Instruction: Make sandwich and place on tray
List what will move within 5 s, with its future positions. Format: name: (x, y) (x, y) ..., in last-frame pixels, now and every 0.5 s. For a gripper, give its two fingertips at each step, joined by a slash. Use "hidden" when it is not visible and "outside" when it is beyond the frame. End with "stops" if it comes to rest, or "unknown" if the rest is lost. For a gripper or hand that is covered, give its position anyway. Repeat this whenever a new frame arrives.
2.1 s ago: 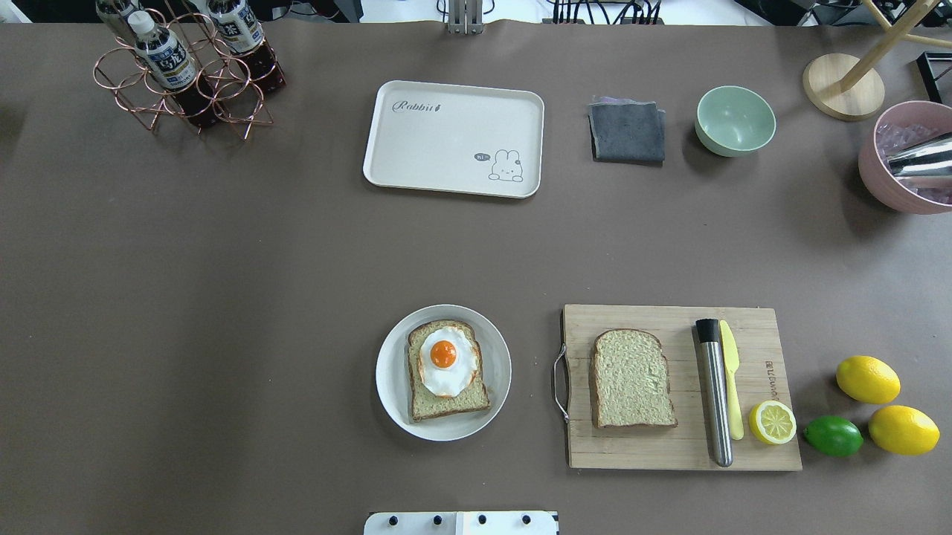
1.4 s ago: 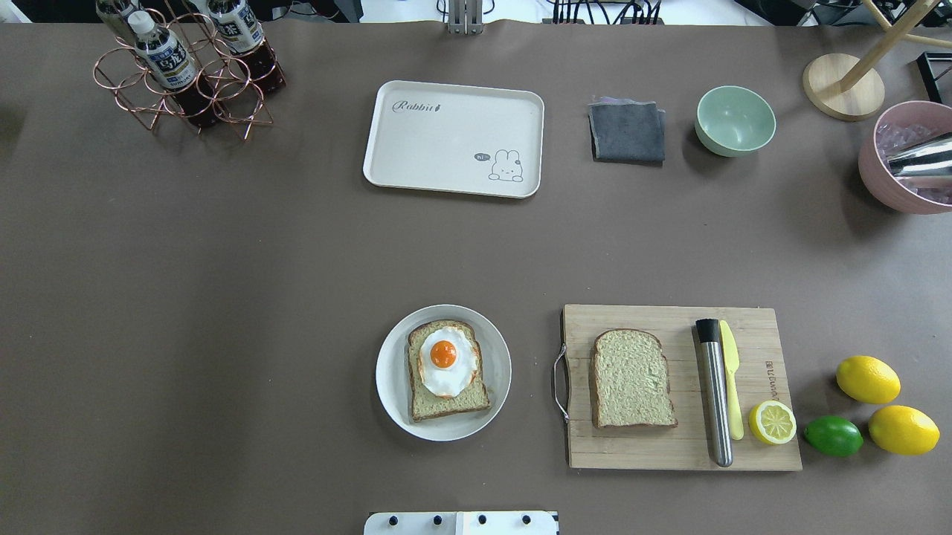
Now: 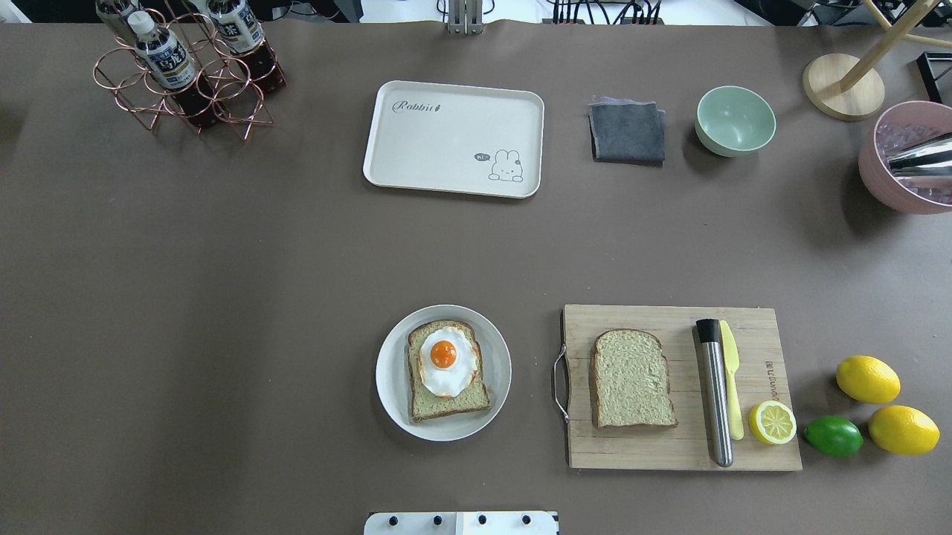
plain bread slice: (632, 379) (632, 379) (632, 379) (632, 379) (632, 379) (632, 379) (633, 379) (634, 379) (627, 377) (564, 363) (501, 349)
robot's right gripper: outside (802, 300)/(850, 299) (678, 321)/(728, 329) (636, 345)/(686, 351) (628, 369)/(672, 373) (634, 378)/(674, 381) (640, 379)/(671, 382) (645, 381)/(665, 382) (645, 376)/(649, 377) (602, 364)/(606, 365) (526, 355)/(530, 355)

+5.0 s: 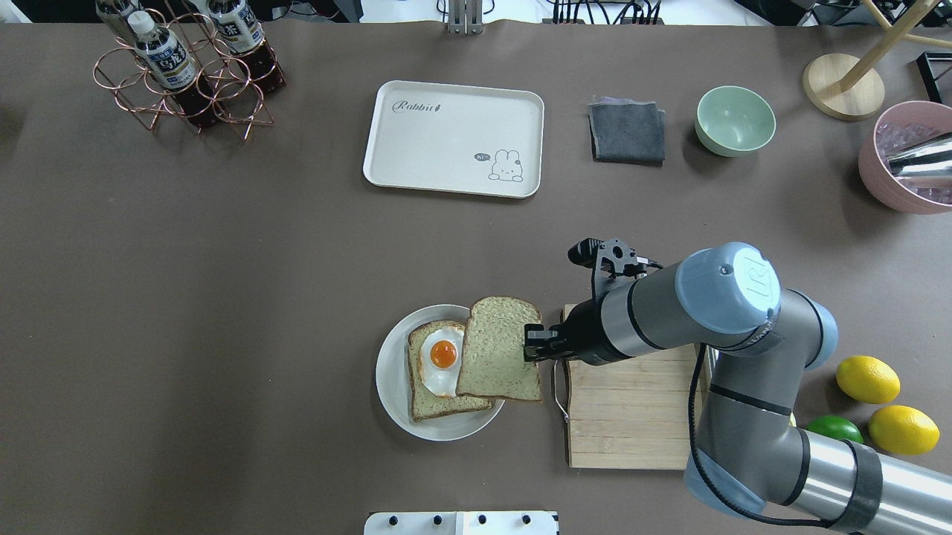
plain bread slice: (501, 349) (483, 356) (465, 362) (447, 368) stops
robot's left gripper: outside outside outside outside outside outside outside (55, 274)/(116, 265) (221, 326)/(281, 316) (317, 359)/(372, 352) (345, 367)/(391, 363)
robot's right gripper: (527, 355)/(531, 355) (467, 360)/(470, 360) (466, 367)/(469, 367) (470, 367)/(473, 367) (458, 364)/(487, 362) (486, 316)/(540, 317) (585, 275)/(639, 277) (724, 259)/(775, 255) (874, 271)/(927, 260) outside outside

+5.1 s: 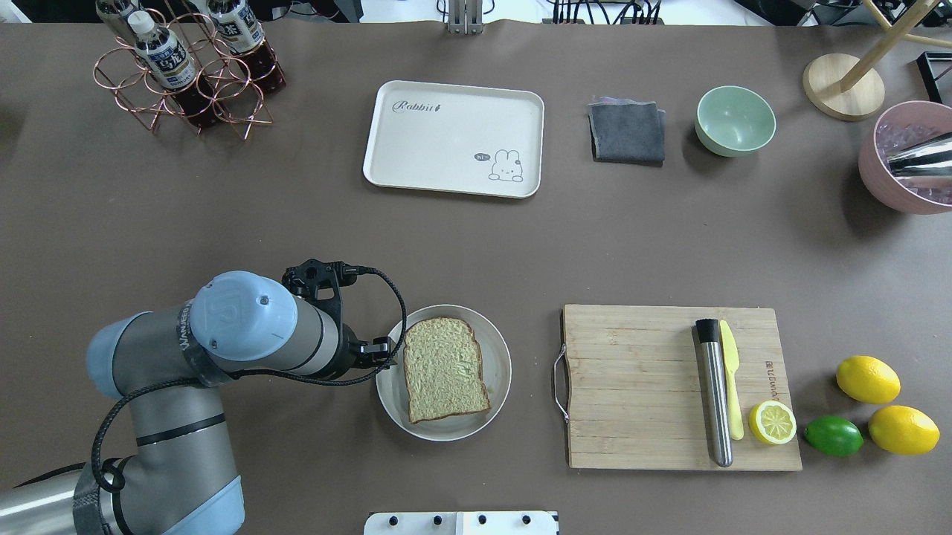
plain bread slice: (445, 369) (445, 369) (446, 369) (449, 350) (448, 320) (446, 277) (443, 203) (443, 156) (447, 137) (451, 122) (454, 115)
round white plate: (443, 373) (443, 373) (445, 373) (446, 355) (445, 325) (442, 282) (437, 210) (438, 163) (442, 144) (445, 129) (448, 122)
bread slice with fried egg: (448, 370) (448, 370) (449, 370) (451, 352) (449, 322) (448, 280) (444, 207) (445, 160) (449, 141) (452, 126) (455, 120)
robot's left gripper: (351, 369)/(392, 365) (365, 373)/(398, 370) (378, 375)/(393, 374) (386, 370)/(387, 370) (380, 329)/(382, 329) (378, 266)/(379, 266) (373, 187)/(375, 187) (392, 148)/(393, 148) (391, 137)/(392, 137) (391, 130)/(393, 130) (395, 124)/(396, 124)

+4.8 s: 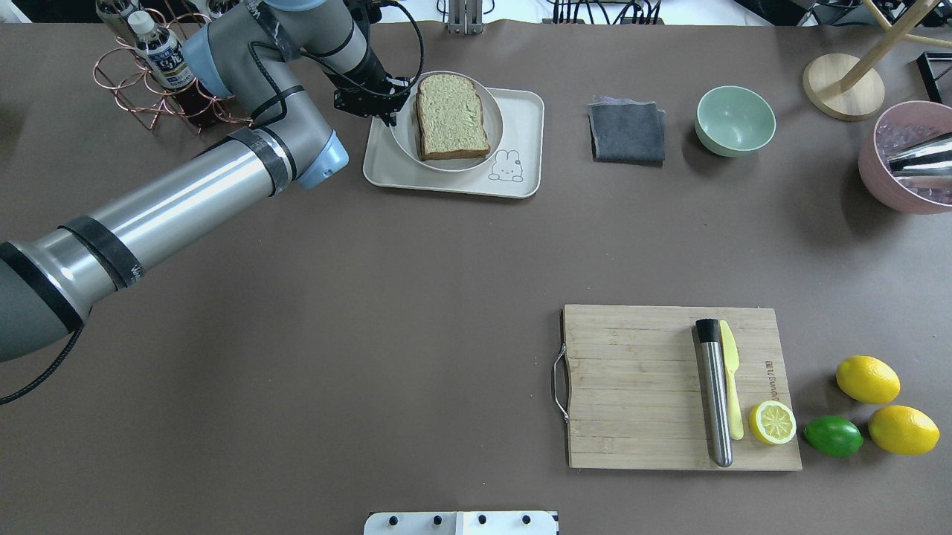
robot's left gripper: (393, 124)/(394, 124) (400, 128)/(402, 128) (395, 129)/(413, 126) (341, 141)/(386, 133) (198, 178)/(251, 182) outside/(41, 224) outside outside outside outside outside

